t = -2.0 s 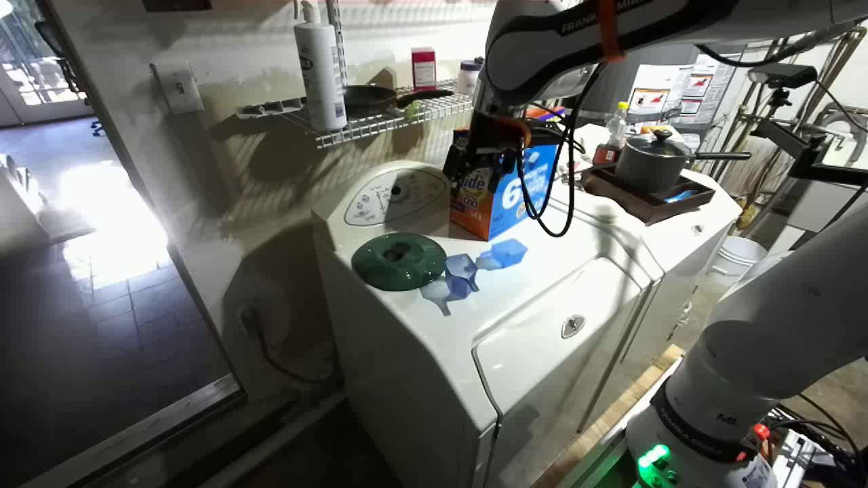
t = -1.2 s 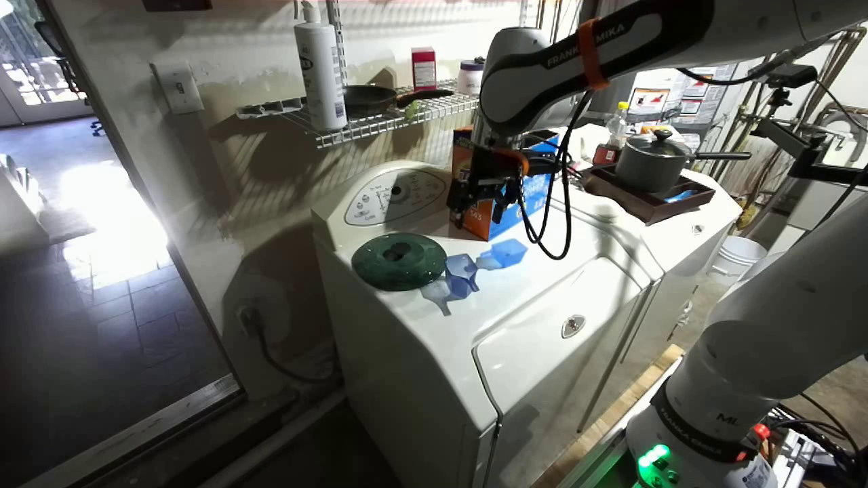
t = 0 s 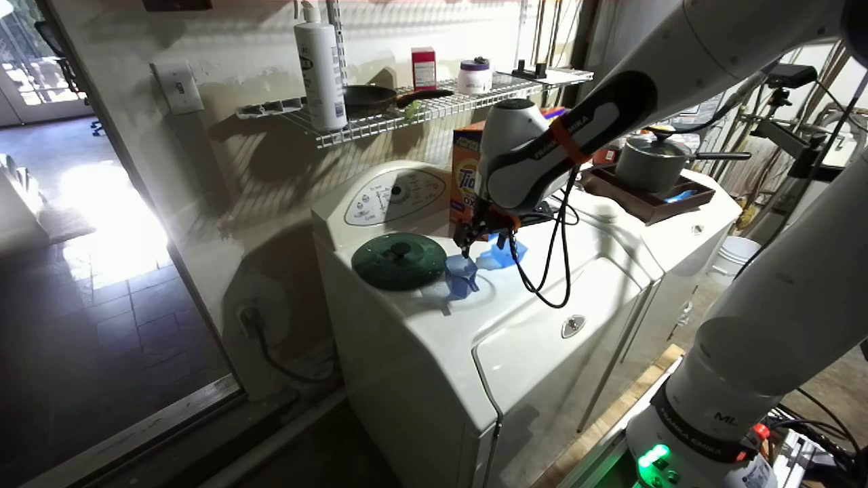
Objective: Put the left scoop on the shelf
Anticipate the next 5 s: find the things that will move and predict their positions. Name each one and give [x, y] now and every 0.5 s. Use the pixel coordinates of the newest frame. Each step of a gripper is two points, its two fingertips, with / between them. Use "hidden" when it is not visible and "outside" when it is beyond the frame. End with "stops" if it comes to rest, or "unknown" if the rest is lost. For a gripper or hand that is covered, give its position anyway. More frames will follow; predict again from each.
gripper: [498, 246]/[467, 254] [490, 247]/[458, 253] [480, 248]/[448, 253] [480, 254]/[448, 257] [482, 257]/[454, 261] [485, 255]/[453, 259] [488, 256]/[456, 260] [492, 254]/[460, 258] [500, 259]/[468, 266] [498, 261]/[472, 269] [480, 260]/[470, 262]

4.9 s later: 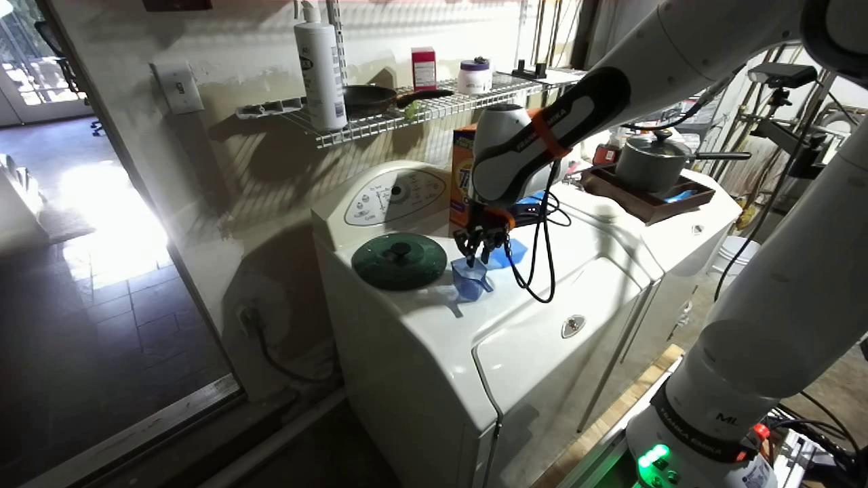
translucent blue scoop: [471, 279] [464, 272] [473, 226] [505, 148] [509, 134] [527, 91] hidden hidden hidden hidden hidden
gripper: [484, 260]/[470, 264] [471, 257]/[470, 258] [483, 213]/[482, 213] [517, 132]/[516, 132] [522, 116]/[521, 116] [535, 73]/[534, 73] [565, 24]/[564, 25] [568, 23]/[567, 23] [582, 14]/[581, 15] [564, 16]/[563, 17] [540, 13]/[539, 13]

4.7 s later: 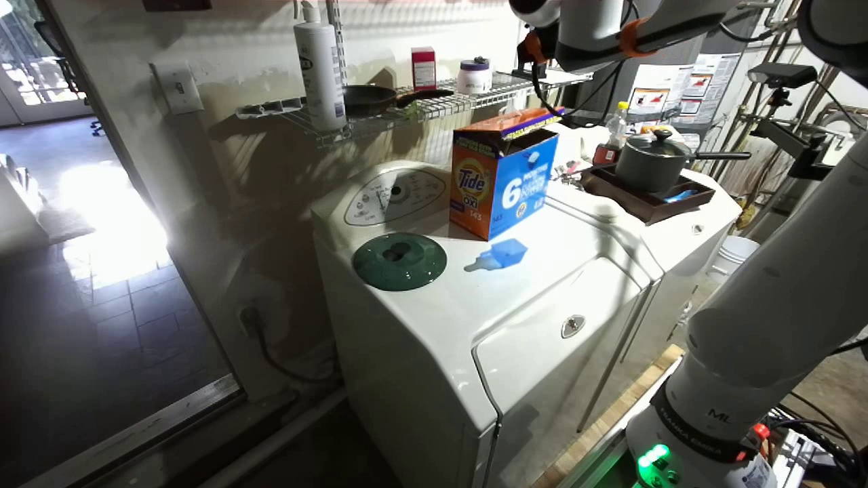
gripper: [556, 14]/[555, 14] [531, 16]/[530, 16] [520, 21]/[519, 21] [516, 24]/[515, 24] [503, 27]/[502, 27] [489, 34]/[488, 34] [477, 40]/[476, 40] [468, 48]/[468, 48] [467, 49]/[466, 49] [463, 53]/[463, 53] [462, 56]/[461, 56]

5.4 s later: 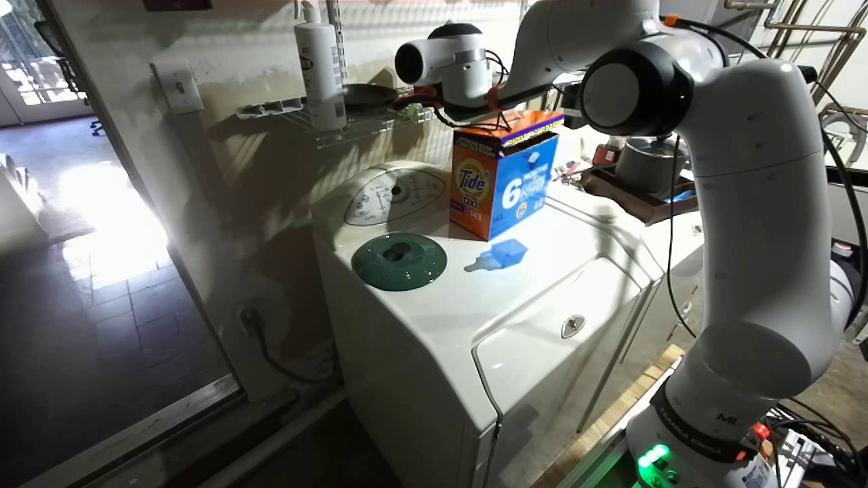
gripper: [462, 58]/[462, 58] [461, 63]/[460, 63] [461, 66]/[460, 66] [461, 69]/[461, 69] [461, 73]/[460, 73] [465, 73]/[456, 74] [472, 59]/[447, 64] [478, 50]/[449, 55] stops

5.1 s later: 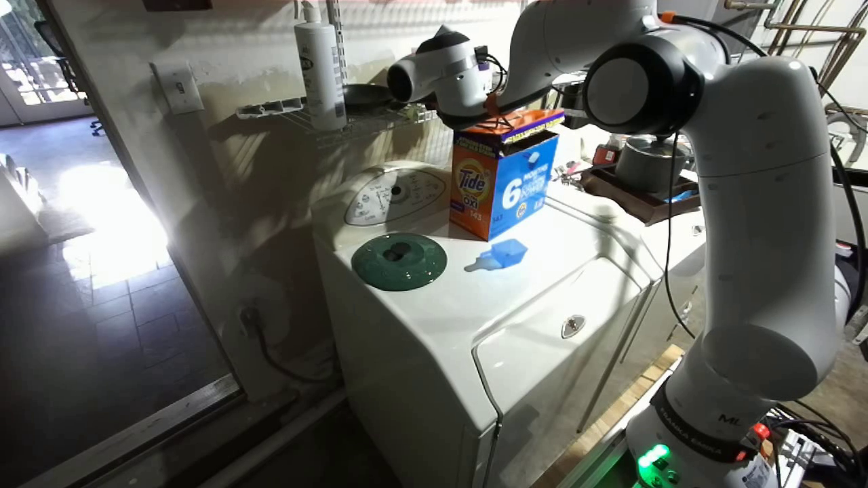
gripper: [481, 49]/[452, 53] [473, 54]/[444, 58] [471, 66]/[442, 69] [465, 70]/[449, 71] [458, 69]/[457, 69] [459, 53]/[458, 53] [462, 55]/[462, 55] [463, 53]/[463, 53] [463, 56]/[463, 57] [462, 62]/[462, 62] [460, 65]/[459, 65]

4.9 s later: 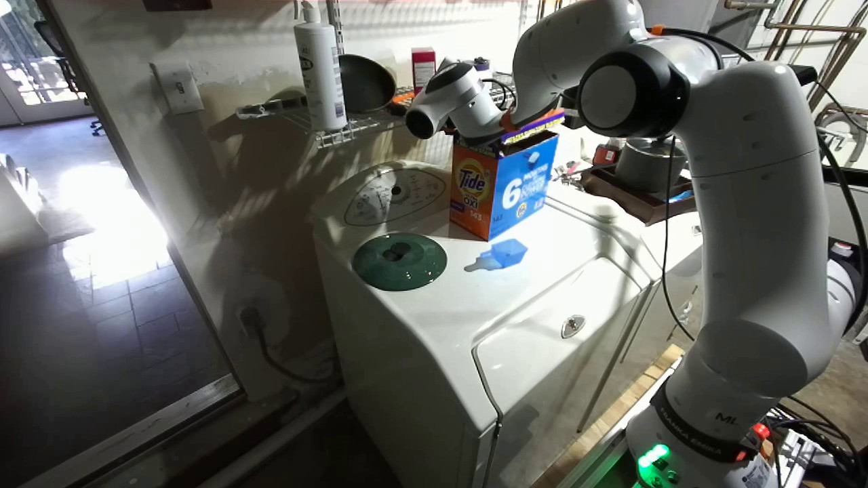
gripper: [460, 66]/[460, 66] [460, 61]/[459, 62] [459, 55]/[458, 55] [457, 61]/[456, 61] [460, 63]/[453, 64] [467, 62]/[445, 66] [468, 61]/[439, 66] [473, 42]/[442, 45] [488, 27]/[455, 24] [508, 33]/[474, 27] [534, 31]/[498, 30]

